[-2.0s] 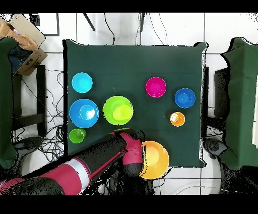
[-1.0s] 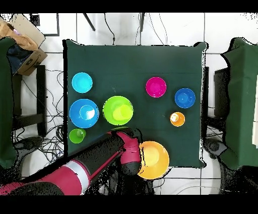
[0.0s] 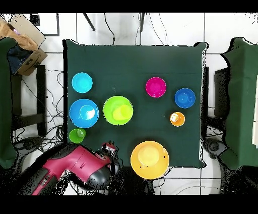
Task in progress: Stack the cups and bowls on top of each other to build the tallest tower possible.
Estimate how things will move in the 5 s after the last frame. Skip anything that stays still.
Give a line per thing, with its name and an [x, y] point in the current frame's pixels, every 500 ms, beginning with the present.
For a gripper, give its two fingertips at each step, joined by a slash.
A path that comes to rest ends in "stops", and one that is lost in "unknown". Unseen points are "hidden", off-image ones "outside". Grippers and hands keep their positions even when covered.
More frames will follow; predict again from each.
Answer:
gripper: [107, 150]/[111, 143] [119, 146]/[124, 139] [146, 147]/[150, 140] [143, 148]/[146, 140] [141, 147]/[143, 139] [141, 146]/[143, 139] [136, 147]/[137, 139] [133, 150]/[135, 143] [134, 151]/[137, 144] [135, 147]/[140, 140] [132, 145]/[138, 139]

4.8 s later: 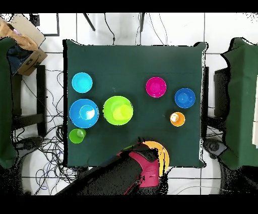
gripper: [133, 145]/[139, 139] [129, 145]/[134, 139] [128, 143]/[133, 137] [130, 142]/[135, 136] [135, 140]/[140, 134] [139, 140]/[143, 135] [141, 147]/[145, 142] [143, 157]/[147, 151] [141, 164]/[144, 157] [140, 170]/[141, 162] [142, 167]/[143, 159]

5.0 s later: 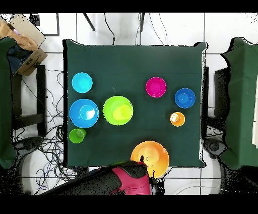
large orange bowl: [150, 160] [150, 160] [150, 160] [150, 160] [150, 160] [150, 160] [150, 160] [151, 160] [151, 160] [148, 160] [144, 157]
gripper: [142, 166]/[143, 159] [144, 161]/[147, 154] [142, 161]/[145, 155] [136, 169]/[137, 161] [135, 167]/[137, 160] [136, 160]/[140, 154] [135, 161]/[138, 155] [131, 160]/[134, 153] [130, 159]/[133, 153] [130, 157]/[134, 151] [125, 154]/[130, 149]

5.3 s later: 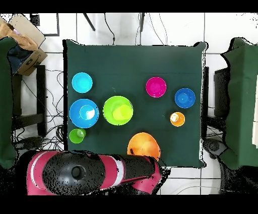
large orange bowl: [144, 151] [143, 154] [142, 154] [144, 154] [148, 155] stops
gripper: [124, 155]/[129, 151] [123, 157]/[128, 152] [122, 155]/[127, 150] [123, 152]/[128, 147] [130, 148]/[136, 144] [134, 145]/[139, 141] [133, 145]/[138, 141] [130, 145]/[136, 141] [131, 147]/[136, 142] [130, 147]/[135, 142] [125, 149]/[130, 144]

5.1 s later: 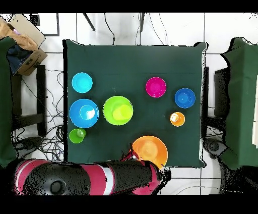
gripper: [123, 149]/[129, 145] [122, 150]/[128, 146] [116, 149]/[121, 144] [92, 160]/[98, 153] [100, 175]/[106, 167] [132, 180]/[137, 171] [142, 177]/[148, 168] [151, 174]/[157, 164] [173, 167]/[181, 158] [170, 159]/[177, 150] [157, 149]/[164, 141]

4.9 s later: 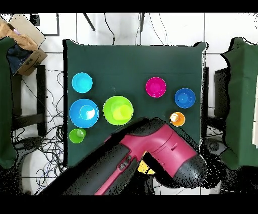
gripper: [159, 151]/[166, 143] [151, 144]/[157, 136] [146, 143]/[151, 136] [140, 138]/[146, 132] [141, 138]/[147, 133] [139, 137]/[145, 132] [143, 133]/[149, 127] [147, 127]/[153, 121] [151, 124]/[157, 118] [154, 118]/[160, 112] [149, 116]/[154, 111]

